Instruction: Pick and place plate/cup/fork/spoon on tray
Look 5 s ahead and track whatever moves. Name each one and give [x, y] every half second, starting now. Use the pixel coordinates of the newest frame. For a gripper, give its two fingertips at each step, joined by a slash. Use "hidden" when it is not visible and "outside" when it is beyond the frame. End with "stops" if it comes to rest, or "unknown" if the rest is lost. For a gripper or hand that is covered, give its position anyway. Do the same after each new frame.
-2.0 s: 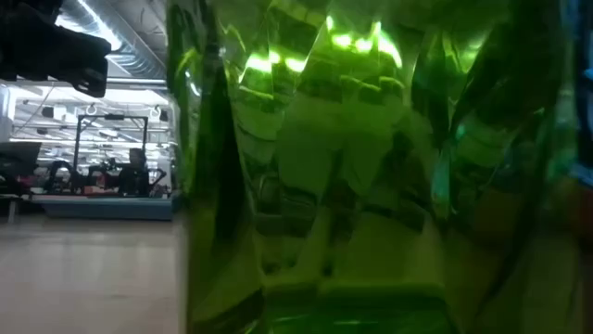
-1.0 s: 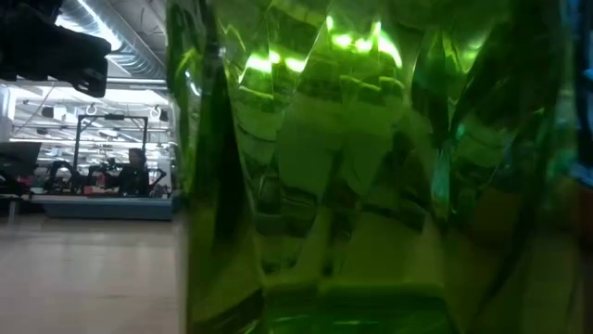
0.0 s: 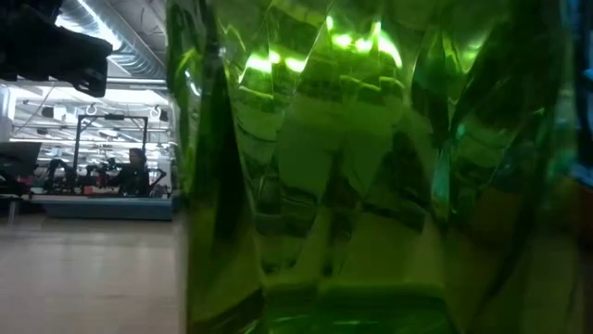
robot's left gripper: [112, 53]/[112, 53] [141, 63]/[141, 63] stops
robot's right gripper: [513, 57]/[511, 58] outside [476, 17]/[476, 18] [463, 48]/[464, 49] [444, 80]/[446, 82] [455, 129]/[467, 128] [455, 169]/[467, 167] [465, 200]/[475, 196] [467, 210]/[477, 205] [465, 212]/[476, 209] [479, 225]/[490, 220]

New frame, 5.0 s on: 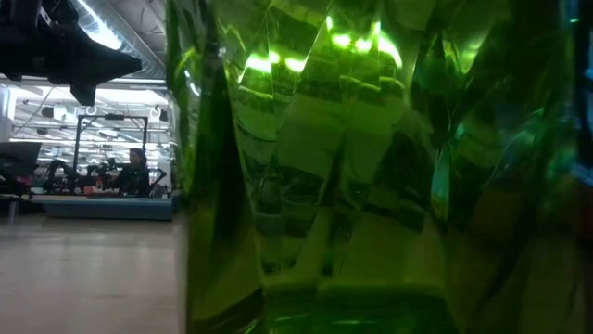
robot's right gripper: [479, 225]/[490, 220] [478, 224]/[482, 223] [479, 222]/[480, 222] [461, 213]/[461, 213] [420, 198]/[420, 198] [330, 165]/[330, 165] [318, 192]/[318, 192] [319, 211]/[319, 211] [329, 185]/[329, 185] [332, 177]/[332, 177] [327, 195]/[327, 195]

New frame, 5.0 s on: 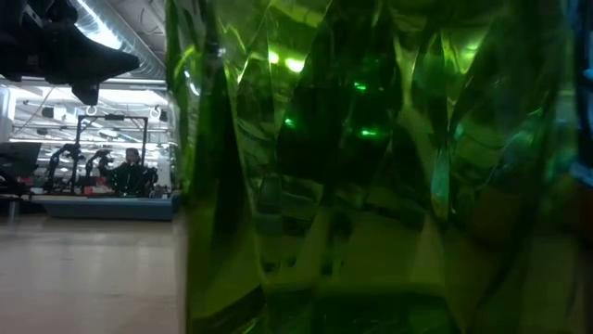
robot's left gripper: [138, 62]/[138, 62] [138, 63]/[138, 63] [138, 63]/[138, 63] [138, 63]/[138, 63] [138, 67]/[138, 67] [132, 50]/[132, 50] stops
robot's right gripper: [327, 195]/[327, 195] [322, 202]/[322, 202] [316, 201]/[316, 201] [312, 206]/[313, 203] [297, 185]/[298, 182] [324, 137]/[326, 136] [366, 178]/[366, 178] [362, 207]/[362, 207] [350, 208]/[350, 208] [338, 203]/[338, 203] [249, 154]/[249, 154]

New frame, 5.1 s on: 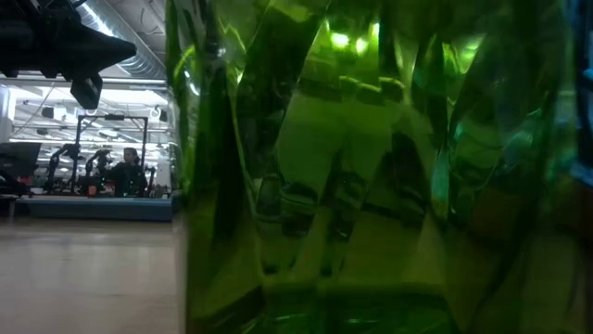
robot's left gripper: [135, 50]/[135, 50] [138, 53]/[138, 53] [139, 55]/[139, 55] [142, 64]/[142, 64] [141, 58]/[141, 58] [139, 52]/[139, 52] [139, 52]/[139, 52] [139, 49]/[139, 49] [111, 72]/[111, 72] stops
robot's right gripper: [244, 165]/[244, 165] [224, 195]/[224, 195] [237, 197]/[237, 197] [226, 197]/[226, 197] [234, 205]/[234, 205] [251, 205]/[251, 205] [275, 178]/[275, 178] [291, 193]/[291, 193] [296, 205]/[296, 205] [300, 220]/[300, 220] [295, 218]/[295, 218]

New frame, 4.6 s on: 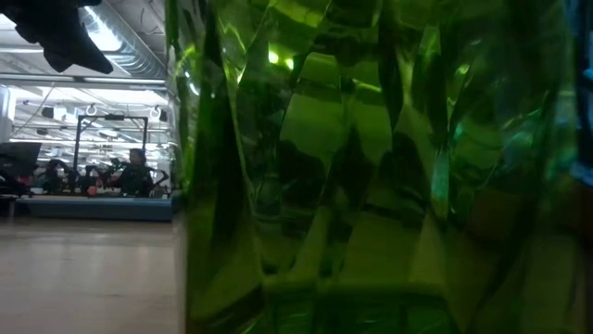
robot's left gripper: [113, 71]/[113, 71] [113, 71]/[113, 71] [113, 71]/[113, 71] [113, 72]/[113, 72] [112, 72]/[112, 72] [113, 70]/[113, 70] [113, 70]/[113, 70] [102, 72]/[102, 72] [89, 75]/[88, 69] stops
robot's right gripper: [299, 220]/[299, 220] [288, 216]/[288, 216] [283, 217]/[283, 217] [261, 213]/[261, 213] [286, 201]/[286, 201] [320, 166]/[320, 166] [323, 80]/[323, 80] [338, 27]/[338, 28] [340, 21]/[339, 23] outside outside

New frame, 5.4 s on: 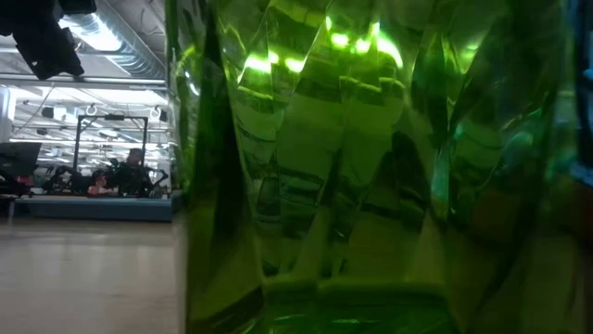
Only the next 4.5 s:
robot's left gripper: [82, 75]/[79, 69] [82, 75]/[79, 69] [75, 75]/[71, 69] [74, 75]/[70, 68] [74, 75]/[70, 68] stops

